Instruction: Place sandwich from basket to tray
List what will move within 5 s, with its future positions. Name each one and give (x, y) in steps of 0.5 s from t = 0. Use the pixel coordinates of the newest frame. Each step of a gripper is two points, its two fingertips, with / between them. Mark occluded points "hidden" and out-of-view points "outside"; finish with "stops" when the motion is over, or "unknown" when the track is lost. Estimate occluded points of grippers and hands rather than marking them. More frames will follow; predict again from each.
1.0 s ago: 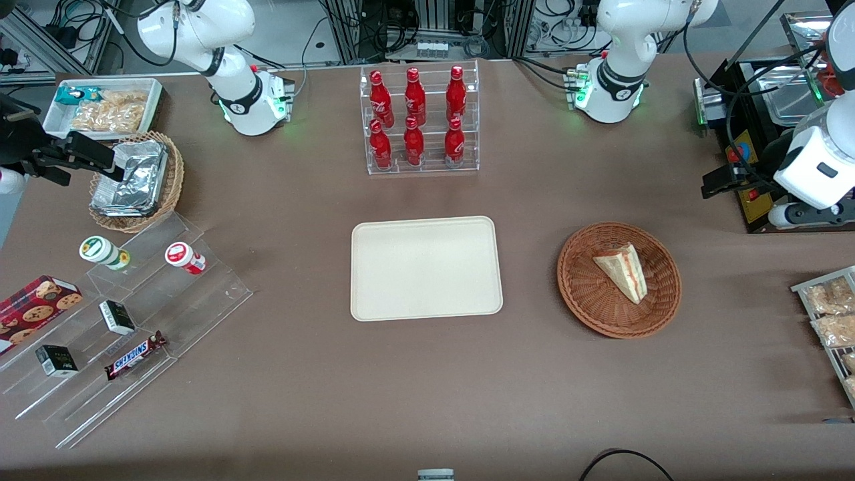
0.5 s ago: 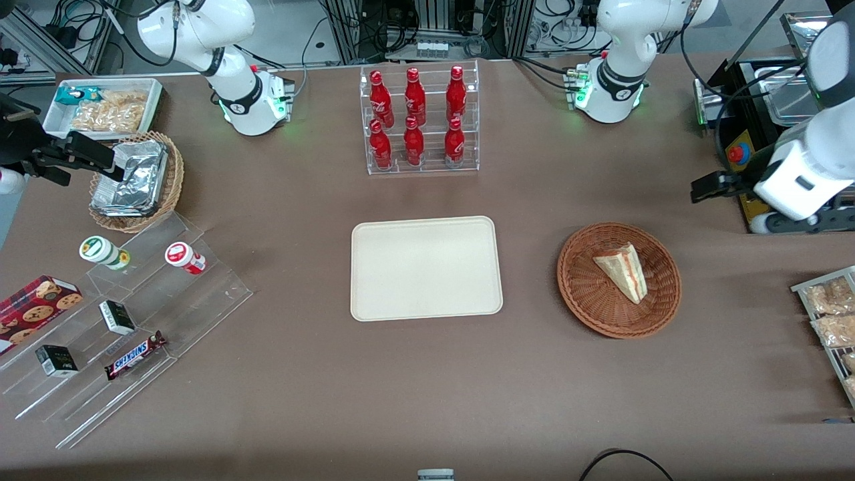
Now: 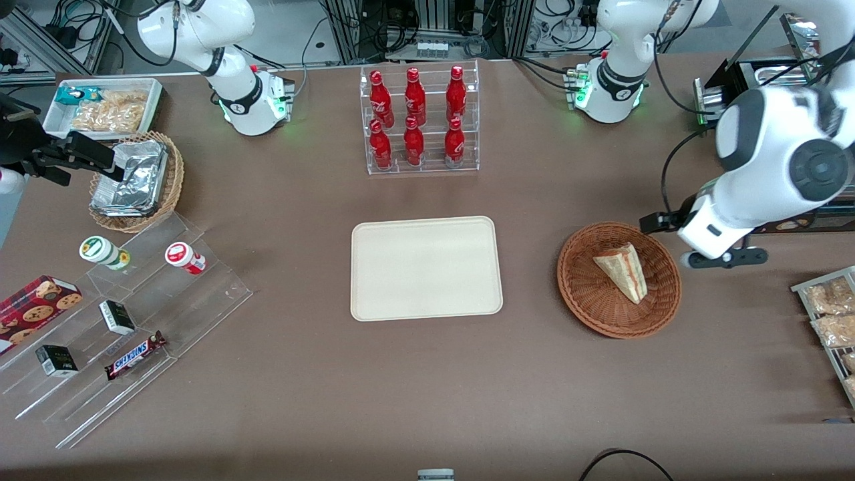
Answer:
triangular sandwich: (623, 271) (623, 271) (623, 271) (623, 271) (623, 271) (628, 272) (580, 275) (502, 276) (450, 273) (427, 267) (423, 266)
gripper: (647, 230)/(691, 226) (625, 247)/(664, 244) (616, 264)/(645, 245) (613, 271)/(637, 248) (609, 272)/(629, 251) (621, 264)/(630, 256) (581, 261)/(587, 258) (500, 259)/(506, 258) (440, 258)/(445, 256) (423, 253)/(429, 252) (410, 255)/(431, 250)

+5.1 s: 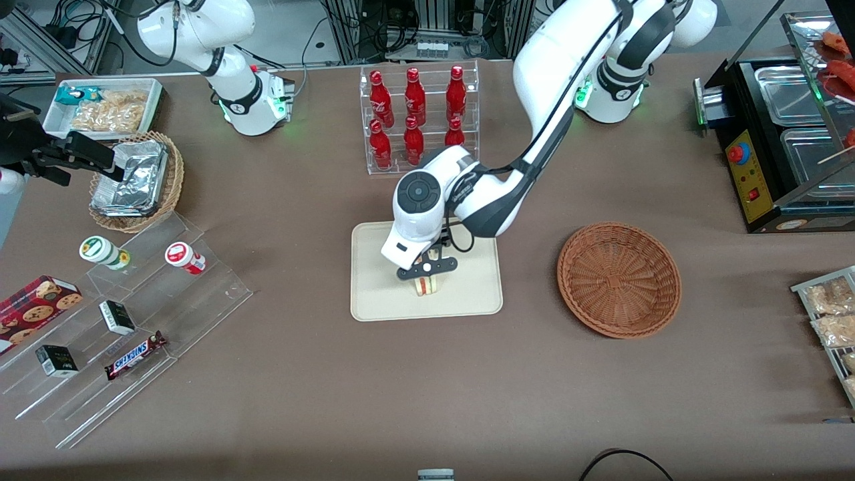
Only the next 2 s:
gripper: (405, 256)/(433, 250) (437, 258)/(476, 250) (529, 262)/(571, 252) (610, 253)/(655, 245) (668, 216)/(716, 209)

